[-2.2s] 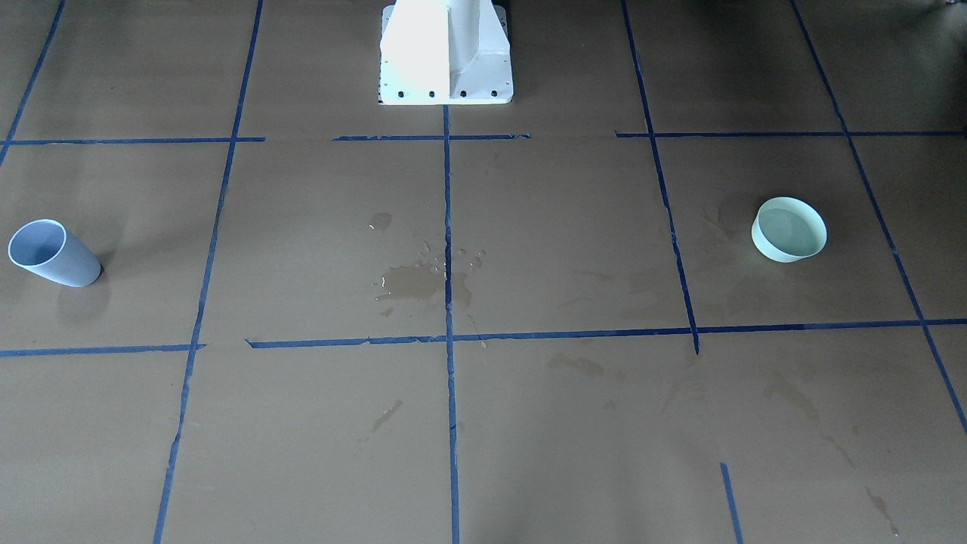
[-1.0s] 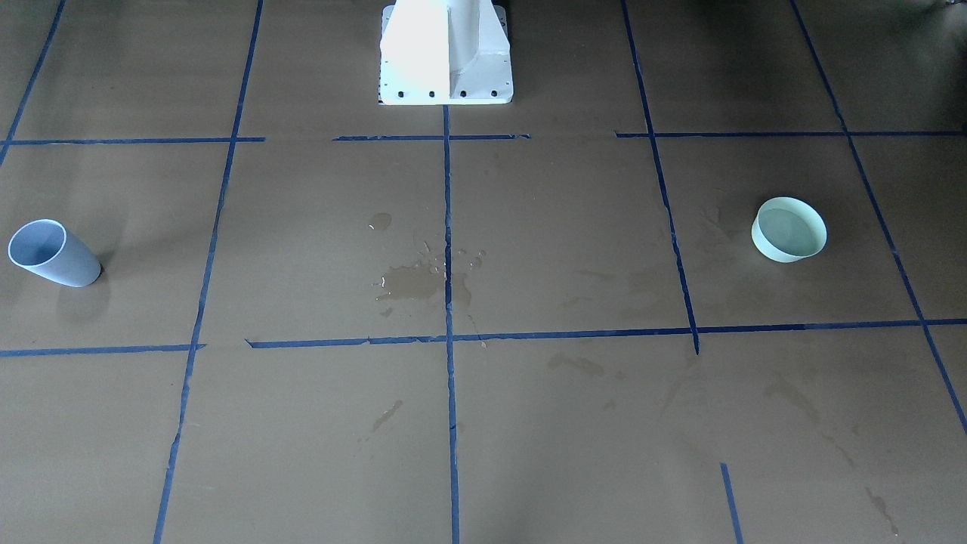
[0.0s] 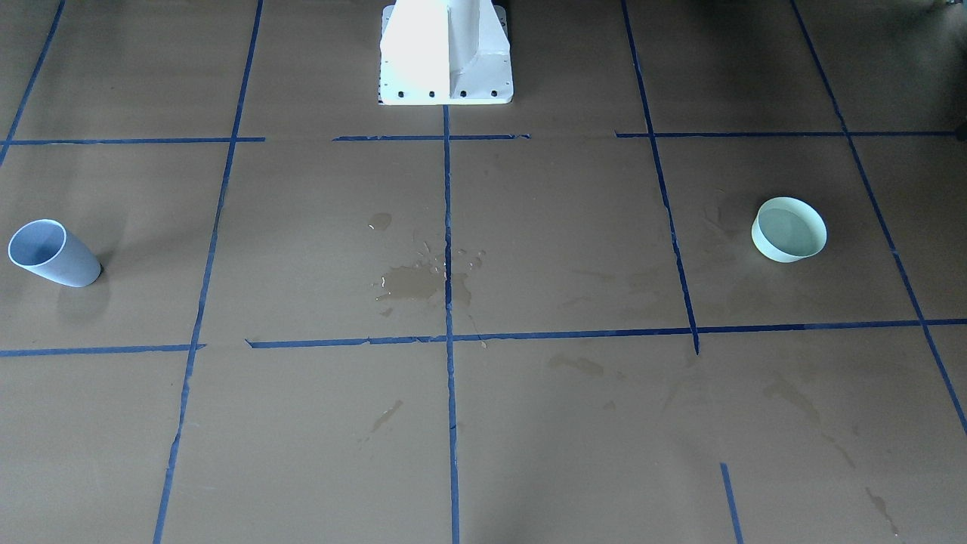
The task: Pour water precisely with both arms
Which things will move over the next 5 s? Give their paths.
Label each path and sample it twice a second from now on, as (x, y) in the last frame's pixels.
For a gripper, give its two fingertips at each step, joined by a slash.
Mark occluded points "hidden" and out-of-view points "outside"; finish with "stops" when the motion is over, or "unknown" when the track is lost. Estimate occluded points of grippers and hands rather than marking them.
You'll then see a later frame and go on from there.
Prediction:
pale green bowl: (789, 230) (789, 230) (789, 230) (789, 230) (787, 229) (786, 228) (784, 227) (709, 223) (637, 221) (578, 226) (508, 233)
robot's left gripper: outside/(962, 137) (953, 174)/(903, 173) (879, 213)/(833, 218) (869, 228)/(825, 232) (844, 225)/(803, 226) (822, 226)/(804, 226) (798, 224)/(797, 224) (754, 225)/(753, 225) (660, 222)/(658, 222) (585, 228)/(584, 228) (522, 231)/(521, 231)

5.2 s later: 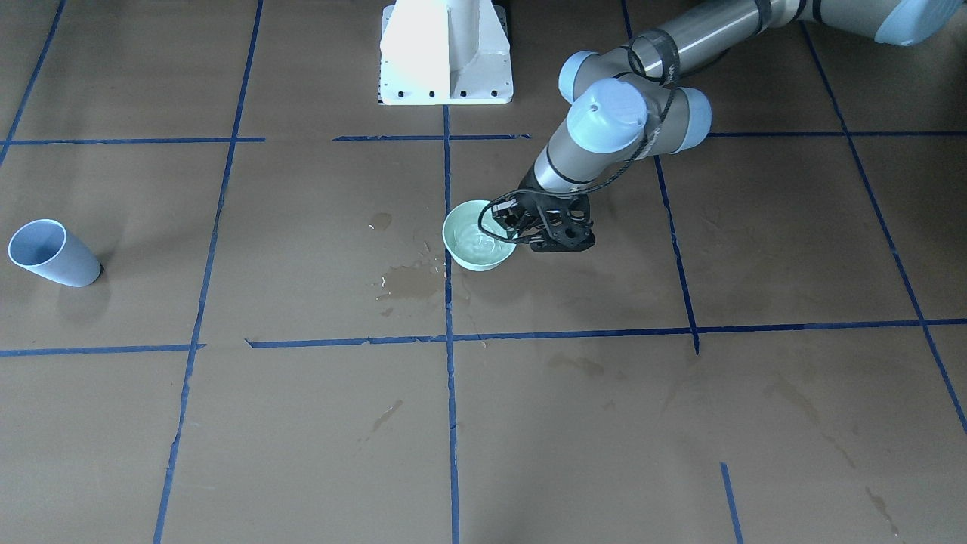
pale green bowl: (479, 236) (457, 241) (447, 244) stops
robot's left gripper: (504, 236)/(503, 236) (485, 242)/(483, 242) (480, 240)/(475, 240) (487, 238)/(466, 238) (512, 223)/(481, 222) (535, 215)/(501, 214) (578, 201)/(531, 199) (591, 197)/(543, 195) (598, 200)/(550, 198) (604, 200)/(556, 199) (606, 202)/(558, 201)
robot's right gripper: outside outside outside outside outside (15, 159)/outside (54, 169)/outside (81, 184)/(24, 195) (91, 200)/(32, 205) (86, 207)/(25, 210) (86, 220)/(25, 220)

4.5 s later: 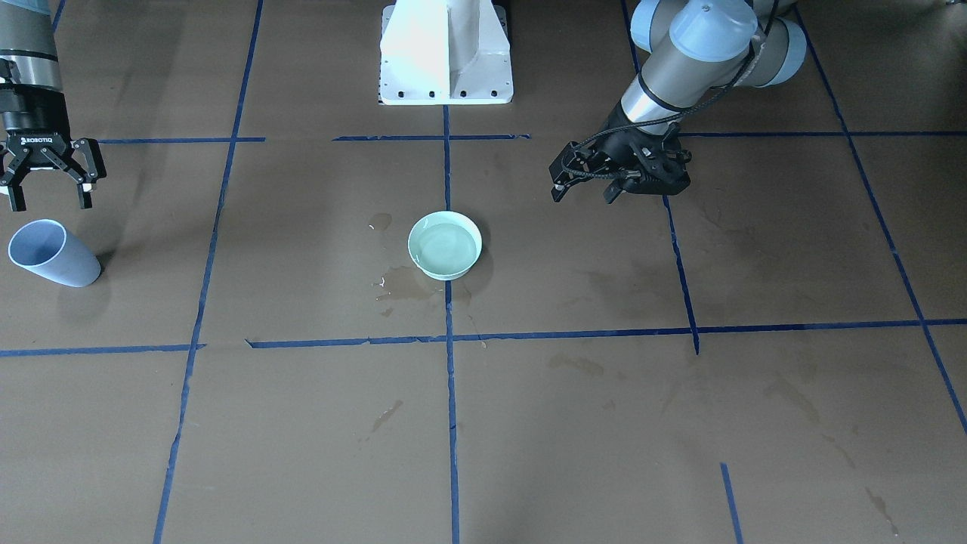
robot's right gripper: (85, 208)/(23, 210) (87, 221)/(26, 221) (86, 230)/(26, 231) (96, 235)/(35, 236) (103, 237)/(43, 239) (101, 243)/(41, 245) (94, 251)/(34, 252) (92, 257)/(32, 257) (88, 260)/(28, 260) (95, 266)/(36, 267) (93, 272)/(38, 273)

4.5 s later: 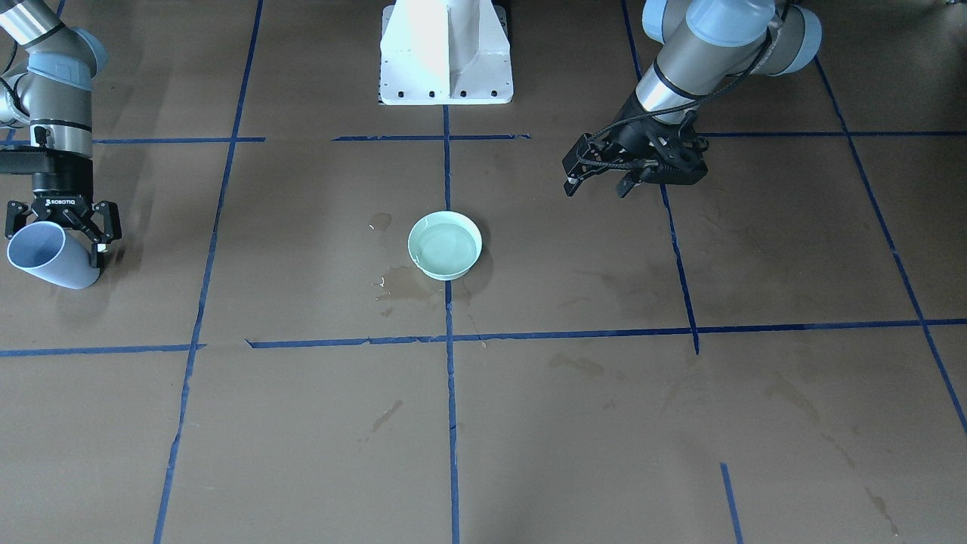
light blue cup: (53, 255) (62, 251) (72, 246) (81, 242) (173, 223) (267, 204) (320, 199) (348, 203) (376, 207) (387, 212) (389, 217)
robot's left gripper: (616, 195)/(569, 193) (616, 195)/(569, 193) (616, 195)/(568, 193) (616, 195)/(568, 194) (620, 199)/(572, 199) (627, 202)/(580, 203) (638, 202)/(591, 204) (645, 201)/(598, 203) stops
robot's right gripper: (95, 267)/(36, 267) (92, 273)/(38, 273) (90, 274)/(36, 275) (118, 263)/(62, 265) (183, 248)/(124, 250) (292, 231)/(237, 234) (367, 216)/(319, 215) (379, 219)/(339, 214) (386, 227)/(354, 222) (394, 236)/(369, 229) (393, 240)/(375, 231)

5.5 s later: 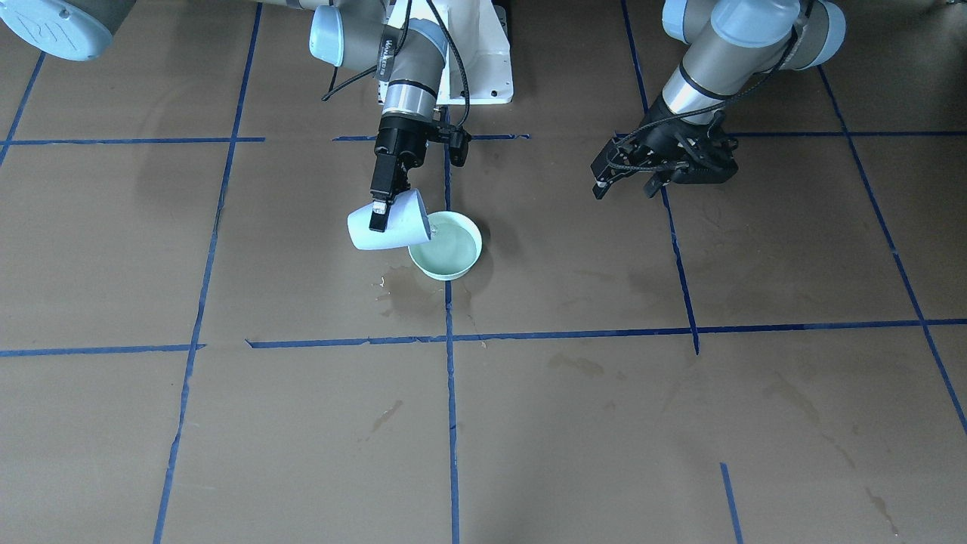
light blue cup: (390, 222) (388, 222) (387, 222) (389, 220) (380, 217) (348, 210) (316, 202) (246, 209) (153, 225) (60, 241) (52, 248)
robot's right gripper: (384, 242)/(376, 233) (378, 242)/(378, 234) (377, 242)/(379, 234) (375, 241)/(382, 235) (378, 236)/(376, 228) (377, 240)/(353, 234) (348, 229)/(305, 225) (282, 225)/(230, 224) (184, 237)/(132, 236) (96, 261)/(47, 260) (84, 270)/(35, 267)

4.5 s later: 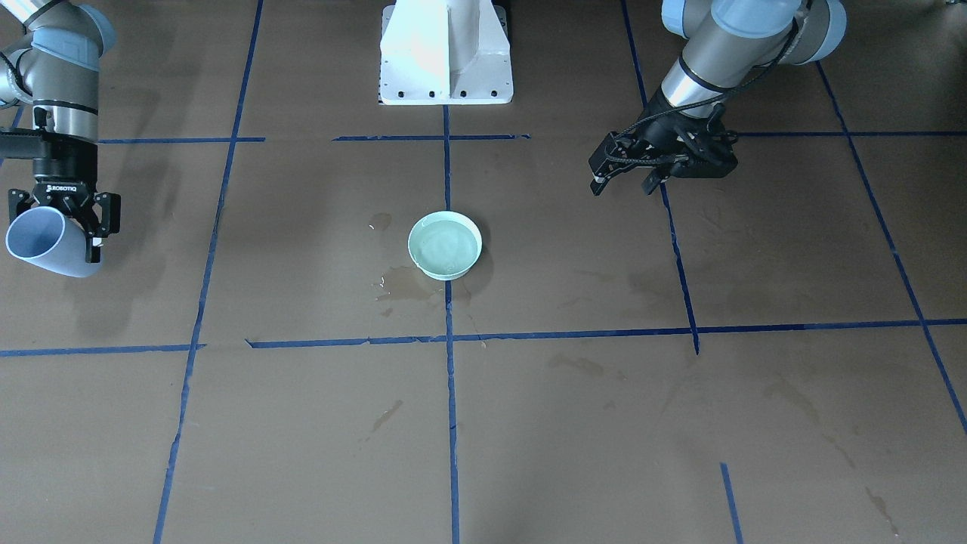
robot's left gripper: (643, 192)/(595, 193) (643, 190)/(595, 189) (644, 187)/(597, 186) (644, 186)/(596, 186) (644, 186)/(596, 185) (645, 186)/(597, 186) (635, 186)/(587, 188) (577, 191)/(526, 194) (533, 214)/(483, 216) (507, 220)/(460, 222) (494, 224)/(456, 225)
robot's right gripper: (93, 262)/(43, 261) (84, 271)/(36, 268) (88, 277)/(39, 274) (93, 275)/(37, 272) (90, 270)/(31, 267) (70, 249)/(7, 247) (31, 242)/outside outside outside outside outside

